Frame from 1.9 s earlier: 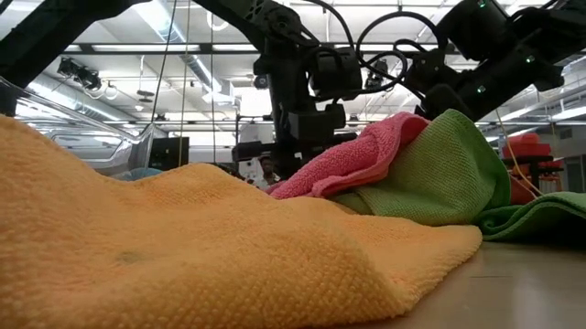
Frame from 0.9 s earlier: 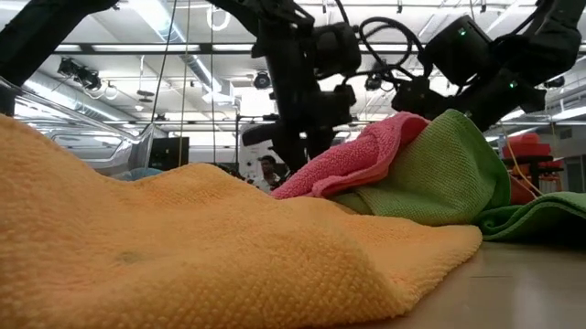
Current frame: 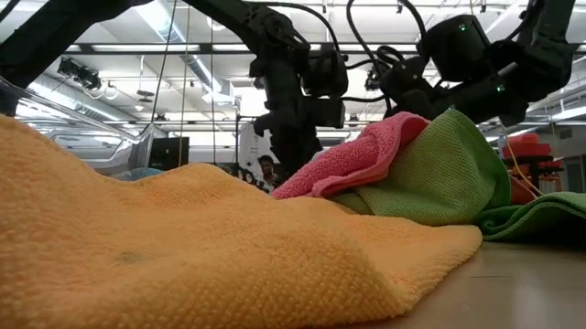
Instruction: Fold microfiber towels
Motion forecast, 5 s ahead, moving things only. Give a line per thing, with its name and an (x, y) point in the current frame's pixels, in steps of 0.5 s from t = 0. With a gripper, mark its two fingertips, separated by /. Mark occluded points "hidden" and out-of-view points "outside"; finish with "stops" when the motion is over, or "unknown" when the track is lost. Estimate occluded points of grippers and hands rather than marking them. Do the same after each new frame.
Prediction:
robot's left gripper: (306, 191)/(305, 191) (297, 192)/(296, 192) (318, 118)/(318, 118) (332, 93)/(332, 93) (319, 116)/(319, 114) (310, 132)/(312, 125) (300, 179)/(302, 179) (301, 204)/(304, 207) (304, 176)/(306, 177) (292, 175)/(293, 177) (294, 173)/(296, 174)
robot's right gripper: (345, 160)/(345, 162) (359, 160)/(359, 162) (368, 108)/(364, 111) (386, 87)/(381, 91) (381, 90)/(376, 94) (380, 92)/(375, 95) (379, 90)/(375, 94) (379, 90)/(375, 94) (365, 94)/(361, 98) (313, 129)/(312, 132) (289, 138)/(290, 143)

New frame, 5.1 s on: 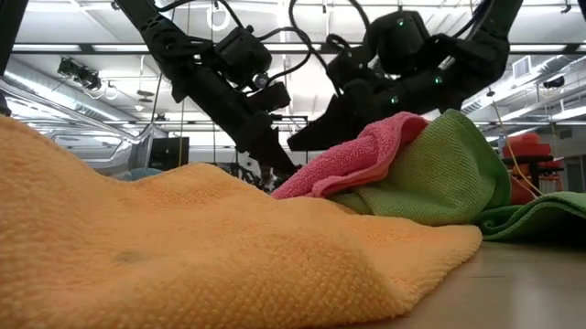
robot's left gripper: (294, 173)/(296, 174) (299, 191)/(302, 192) (299, 209)/(301, 211) (298, 210)/(301, 212) (298, 210)/(300, 212) (298, 210)/(300, 212) (298, 209)/(300, 211) (299, 196)/(301, 197) (294, 176)/(290, 185) (294, 169)/(285, 184) (272, 188)/(261, 200)
robot's right gripper: (288, 147)/(290, 151) (297, 182)/(295, 189) (324, 209)/(320, 214) (318, 167)/(314, 176) (335, 224)/(332, 227) (334, 171)/(331, 178) (343, 159)/(341, 165) (343, 161)/(341, 167) (347, 165)/(344, 170) (354, 182)/(346, 172) (356, 186)/(351, 176)

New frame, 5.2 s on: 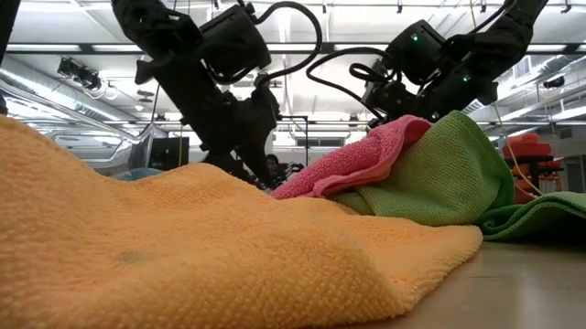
robot's left gripper: (269, 185)/(259, 197) (260, 190)/(243, 206) (262, 201)/(241, 216) (267, 204)/(246, 220) (269, 202)/(250, 217) (270, 201)/(252, 215) (270, 202)/(250, 217) (271, 181)/(252, 195) (265, 195)/(242, 211) (271, 198)/(252, 214) (270, 201)/(252, 215)
robot's right gripper: (356, 186)/(351, 176) (356, 186)/(351, 176) (354, 184)/(350, 174) (350, 179)/(347, 168) (358, 179)/(351, 162) (352, 203)/(335, 176) (349, 203)/(335, 183) (356, 209)/(339, 186) (358, 210)/(336, 183) (337, 222)/(312, 194) (343, 195)/(316, 170)

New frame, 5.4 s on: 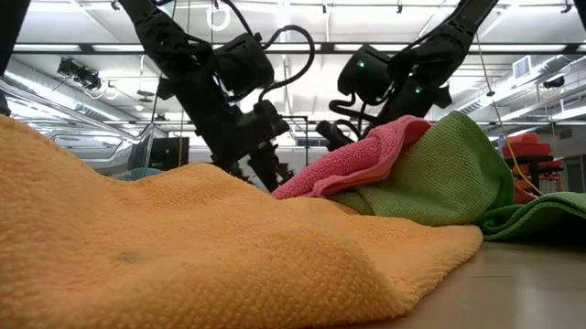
robot's left gripper: (278, 196)/(262, 210) (295, 200)/(284, 215) (295, 201)/(287, 212) (298, 200)/(289, 212) (294, 192)/(285, 204) (277, 160)/(270, 169) (276, 155)/(269, 163) (281, 161)/(272, 170) (290, 171)/(286, 187) (285, 172)/(285, 187) (272, 175)/(272, 188)
robot's right gripper: (356, 220)/(323, 197) (354, 220)/(319, 196) (351, 220)/(316, 194) (345, 215)/(324, 200) (338, 226)/(333, 223) (334, 199)/(333, 199) (330, 187)/(330, 187) (324, 182)/(323, 181) stops

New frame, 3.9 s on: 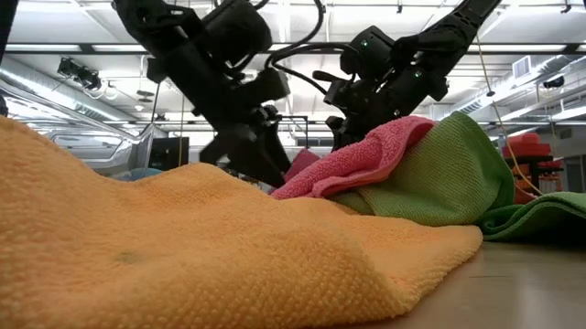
folded pink microfiber towel: (313, 181) (313, 181) (312, 181) (311, 181) (311, 180) (311, 179) (309, 178) (304, 178) (289, 170) (261, 155) (232, 134)
robot's left gripper: (291, 171)/(284, 186) (288, 171)/(289, 185) (273, 180)/(271, 195) (275, 172)/(276, 190) (278, 169)/(280, 189) (296, 167)/(303, 191) (306, 166)/(311, 181) (306, 171)/(308, 177) (281, 154)/(282, 155) (252, 133)/(253, 133) (230, 107)/(230, 107)
robot's right gripper: (322, 180)/(321, 180) (322, 180)/(322, 180) (322, 180)/(322, 180) (322, 180)/(322, 180) (320, 179)/(320, 179) (319, 177)/(319, 177) (319, 177)/(319, 177) (323, 180)/(321, 179) (329, 155)/(326, 156) (335, 152)/(334, 154) (338, 156)/(336, 156)

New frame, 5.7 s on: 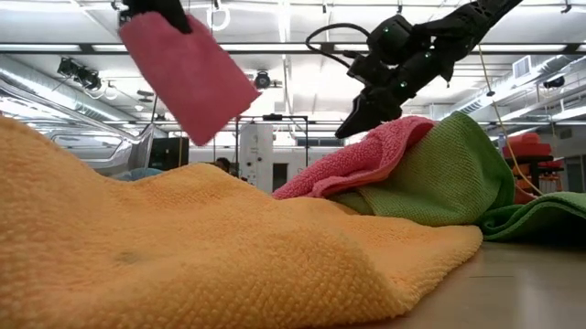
folded pink microfiber towel: (188, 77) (124, 47) (41, 45) (7, 38) (8, 69) (4, 76) (9, 78) (17, 86) (45, 89) (69, 96) (59, 102)
robot's left gripper: (189, 37)/(189, 35) outside outside outside outside outside outside (7, 60)/outside (63, 47)/(53, 44) (75, 53)/(67, 52) (71, 70)/(66, 70)
robot's right gripper: (337, 135)/(336, 134) (339, 126)/(338, 125) (338, 124)/(337, 124) stops

